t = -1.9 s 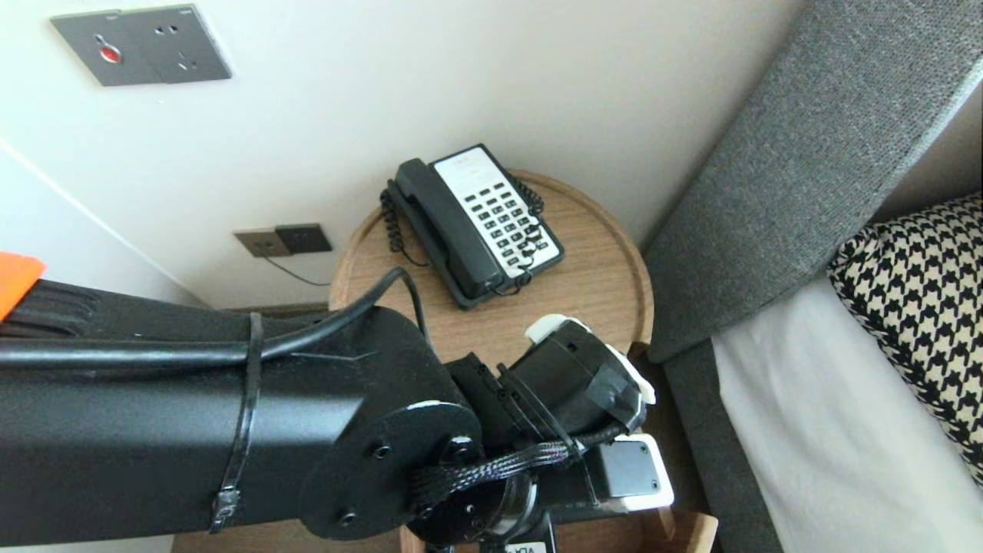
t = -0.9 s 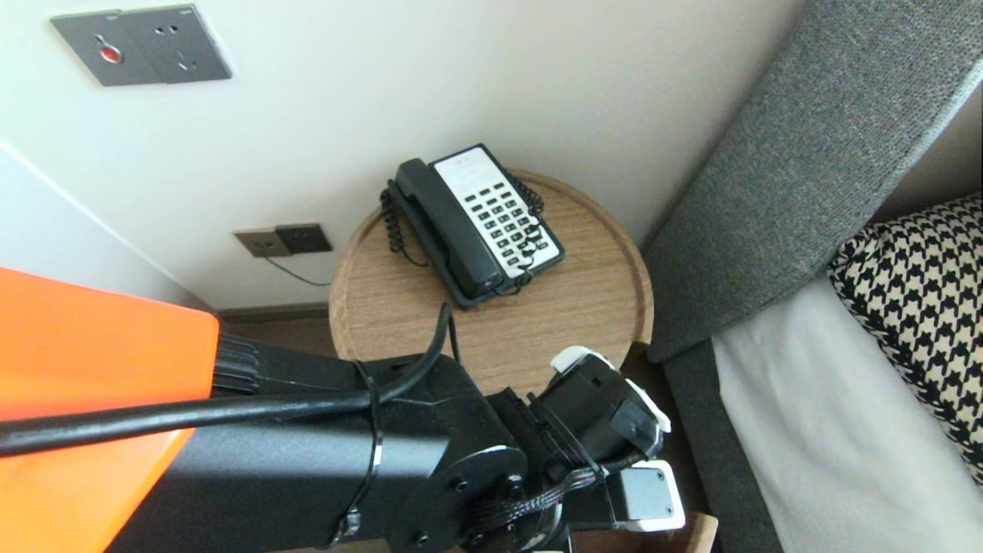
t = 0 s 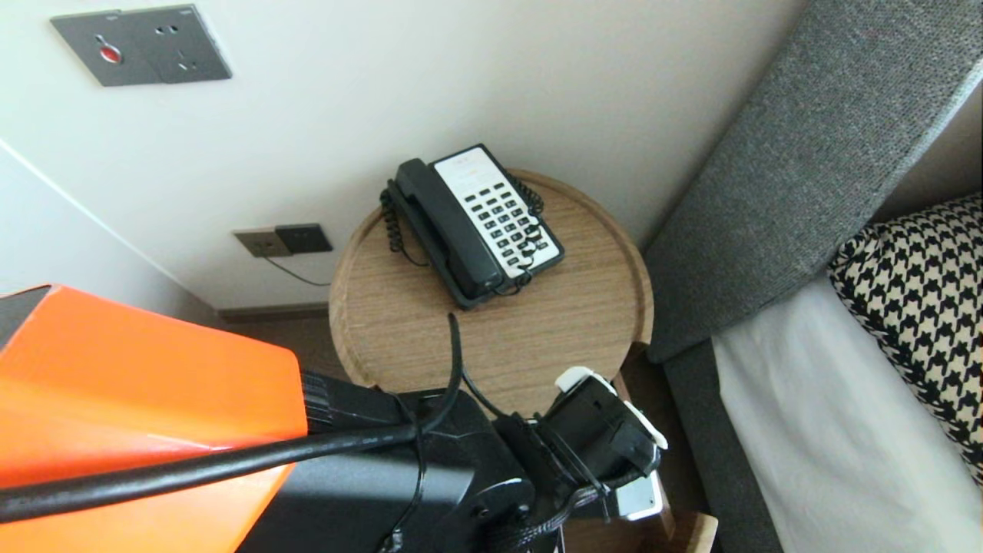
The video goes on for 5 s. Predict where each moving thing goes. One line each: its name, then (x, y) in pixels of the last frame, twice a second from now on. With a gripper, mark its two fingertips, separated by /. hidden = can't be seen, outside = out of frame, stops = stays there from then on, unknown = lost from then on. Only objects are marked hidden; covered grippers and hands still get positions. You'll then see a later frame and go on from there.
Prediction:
robot's left gripper: (538, 453)/(543, 502) (536, 447)/(539, 494) (541, 448)/(544, 494) (539, 451)/(541, 496) (540, 451)/(542, 496) (541, 452)/(543, 497) (543, 449)/(546, 494) (550, 455)/(554, 501) (548, 466)/(551, 513) stops

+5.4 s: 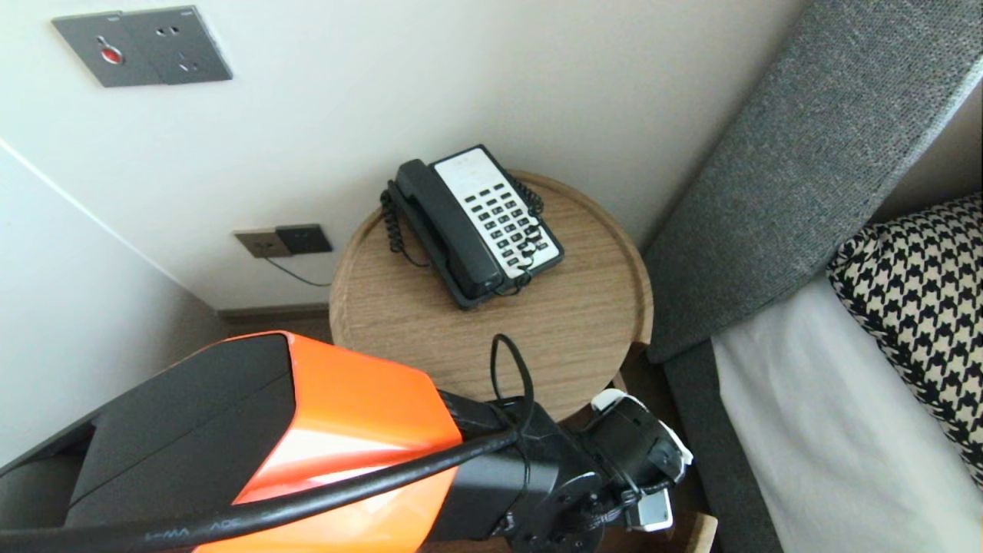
robot's left gripper: (551, 471)/(554, 517) (549, 461)/(552, 506) (548, 451)/(553, 511) (554, 438)/(561, 520) (541, 392)/(560, 482) (498, 405)/(511, 456) (426, 428)/(427, 431) (351, 488)/(351, 490) outside outside outside

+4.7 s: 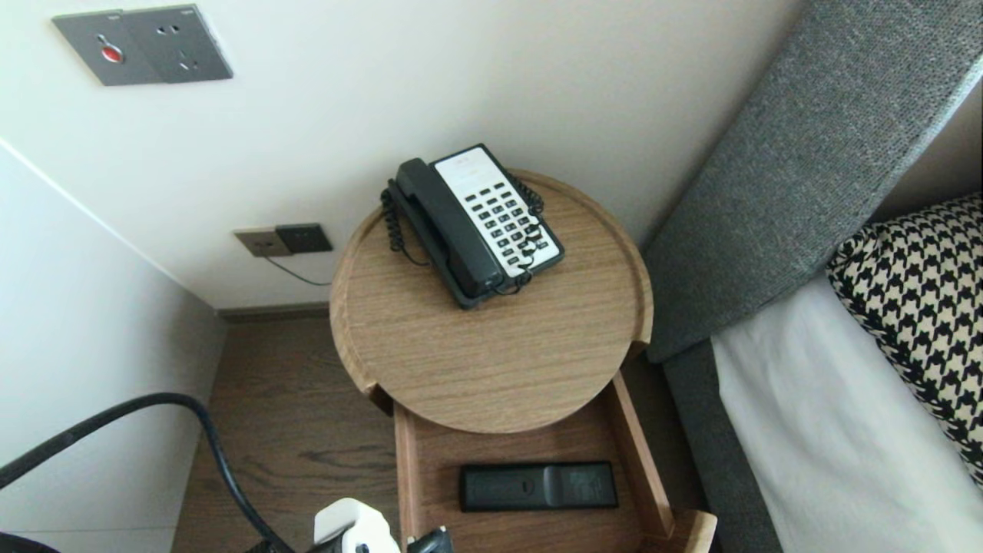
black remote control: (539, 487) (539, 487) (539, 487) (539, 487) (539, 487) (538, 481) (530, 448) (520, 401) hidden hidden hidden
wooden drawer with curved front: (542, 495) (542, 495) (542, 495) (542, 495) (542, 495) (541, 492) (533, 475) (520, 442) (514, 424) (509, 408) (504, 392)
robot's left gripper: outside outside outside outside outside outside outside (427, 528)/(428, 530) (442, 464)/(443, 465) (446, 419)/(447, 420) (431, 433)/(432, 434)

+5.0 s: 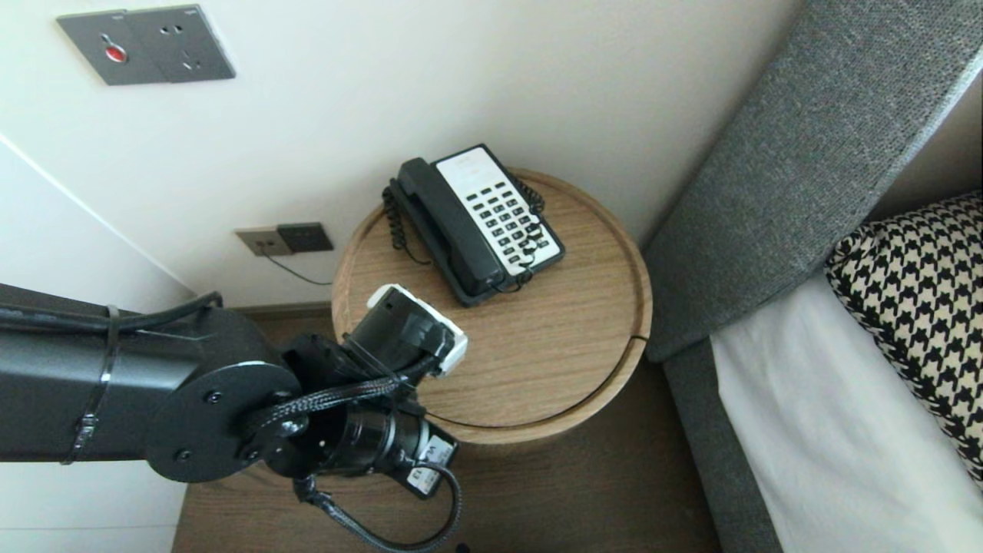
robot's left gripper: (431, 433)/(432, 434) (429, 439)/(430, 440) (349, 432)/(351, 433) (161, 427)/(163, 427) outside outside outside outside stops

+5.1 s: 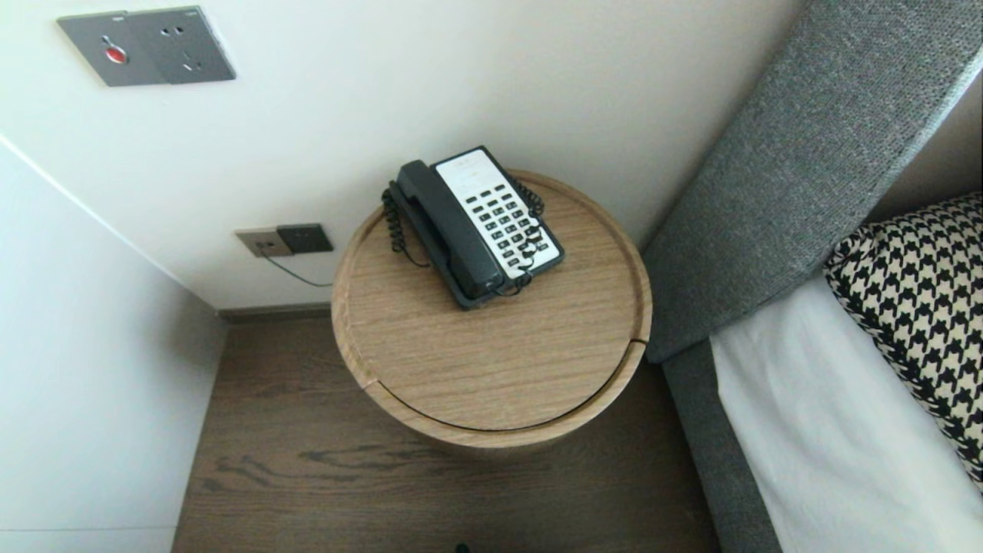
black remote control: hidden hidden hidden hidden hidden hidden hidden hidden hidden (524, 416) (529, 439)
wooden drawer with curved front: (504, 392) (504, 392) (504, 392) (504, 392) (504, 392) (504, 392) (504, 392) (504, 392) (505, 398) (518, 440) (530, 469)
robot's right gripper: outside outside outside outside outside (796, 377)/(799, 375) (670, 347)/(672, 346) (629, 352)/(631, 351) (630, 371)/(632, 369) (653, 405)/(655, 404) (687, 451)/(689, 449)

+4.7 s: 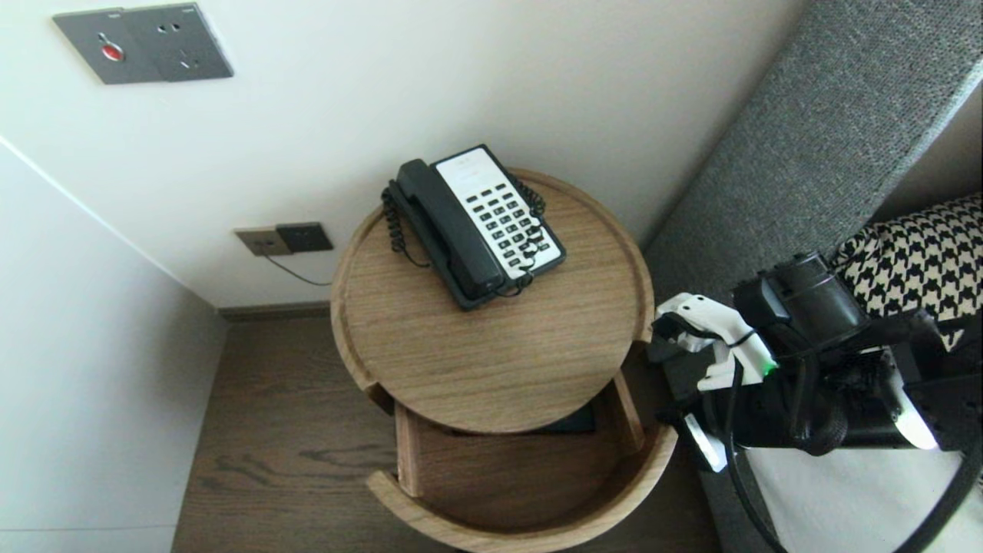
black remote control: (524, 416) (531, 451) (536, 472) (536, 474) (536, 475) (536, 475) (536, 475) (536, 475) (536, 475) (537, 478) (538, 486)
wooden drawer with curved front: (524, 458) (533, 475) (539, 486) (540, 488) (541, 488) (541, 488) (541, 488) (541, 488) (541, 488) (541, 491) (543, 496)
robot's right gripper: (662, 416)/(664, 414) (696, 467)/(698, 465) (717, 496)/(719, 494) (718, 451)/(720, 449) (766, 429)/(767, 427) (723, 464)/(725, 462) (667, 514)/(669, 511) outside outside outside outside

